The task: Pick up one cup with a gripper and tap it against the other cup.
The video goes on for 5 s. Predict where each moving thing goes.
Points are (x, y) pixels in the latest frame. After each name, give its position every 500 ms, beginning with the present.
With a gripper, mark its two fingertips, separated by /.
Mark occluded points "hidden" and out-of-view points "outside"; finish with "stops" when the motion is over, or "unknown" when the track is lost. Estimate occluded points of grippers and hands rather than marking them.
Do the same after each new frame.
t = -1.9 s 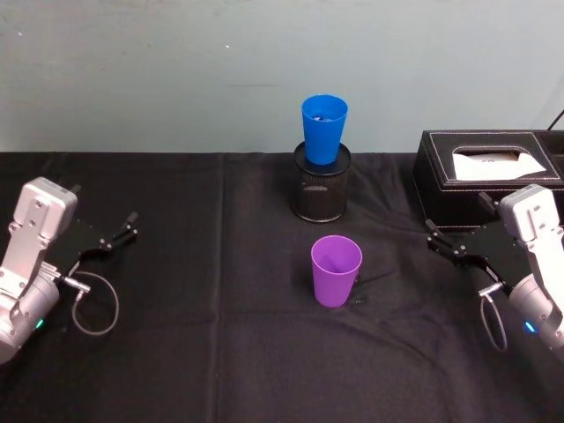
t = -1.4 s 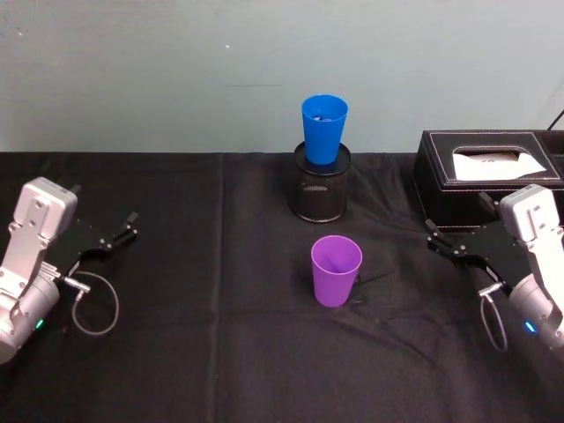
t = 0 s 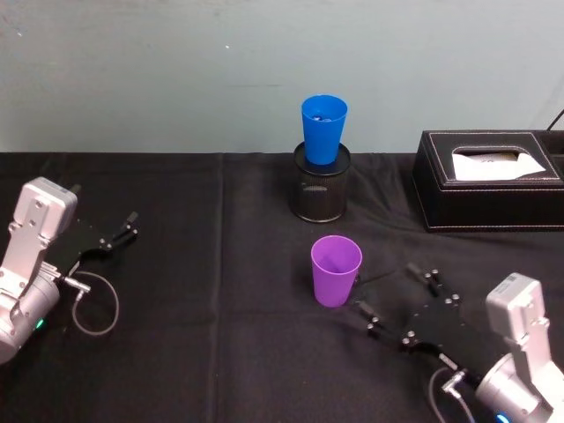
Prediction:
purple plastic cup: (335, 271) (335, 271) (335, 271) (335, 271) (335, 265) (338, 238) (341, 212) (343, 190) stops
robot's right gripper: (366, 305)/(411, 268) (326, 298)/(368, 262) (317, 275)/(358, 244) (309, 268)/(351, 238) (309, 267)/(348, 239) (312, 262)/(344, 239) (317, 203)/(348, 179) (319, 183)/(351, 159) stops

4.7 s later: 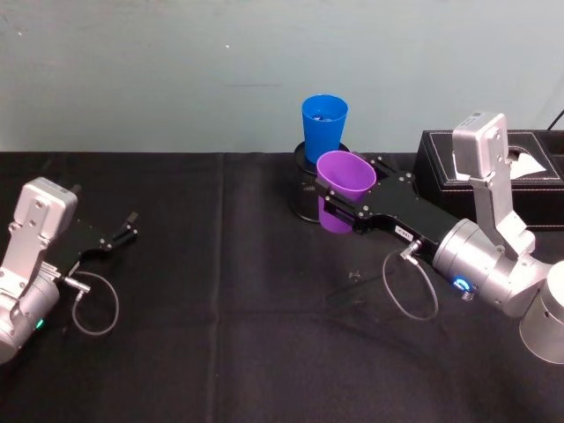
purple plastic cup: (343, 191) (343, 191) (343, 191) (343, 191) (343, 191) (342, 192) (340, 191) (333, 178) (328, 160) (325, 151) (326, 145)
robot's right gripper: (318, 184)/(350, 159) (318, 184)/(350, 159) (318, 184)/(350, 159) (318, 184)/(350, 159) (318, 184)/(350, 159) (318, 184)/(350, 159) (317, 187)/(348, 165) (311, 170)/(342, 150) (305, 150)/(336, 132) (303, 141)/(333, 124) (304, 134)/(335, 116)

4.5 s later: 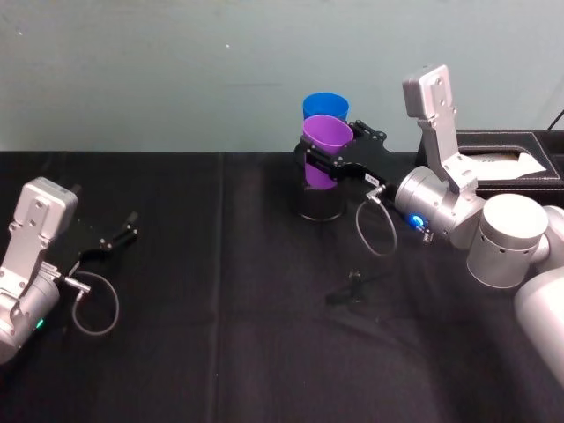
purple plastic cup: (325, 151) (326, 145) (326, 140) (327, 134) (330, 128) stops
robot's right gripper: (303, 141)/(333, 124) (304, 134)/(335, 116) (304, 129)/(335, 111) (304, 125)/(334, 107) (307, 116)/(337, 100) stops

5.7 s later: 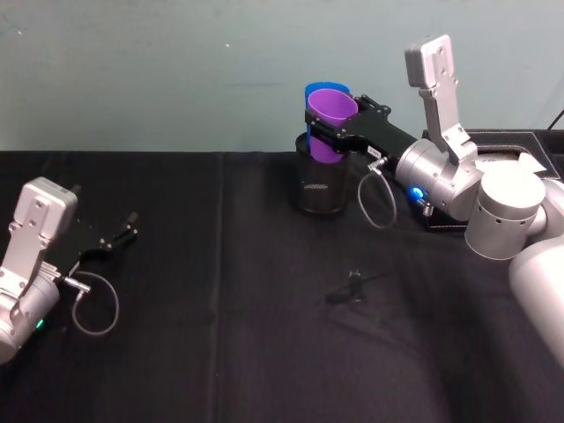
purple plastic cup: (330, 125) (330, 125) (330, 126) (332, 146) (337, 191) (342, 237) (341, 260) (339, 265) stops
robot's right gripper: (308, 115)/(339, 98) (308, 115)/(339, 98) (308, 114)/(339, 98) (307, 126)/(338, 109) (307, 160)/(338, 140) (318, 234)/(349, 210) (318, 255)/(349, 233) (316, 260)/(346, 238) (310, 261)/(353, 231) (338, 221)/(387, 195) (389, 226)/(439, 217)

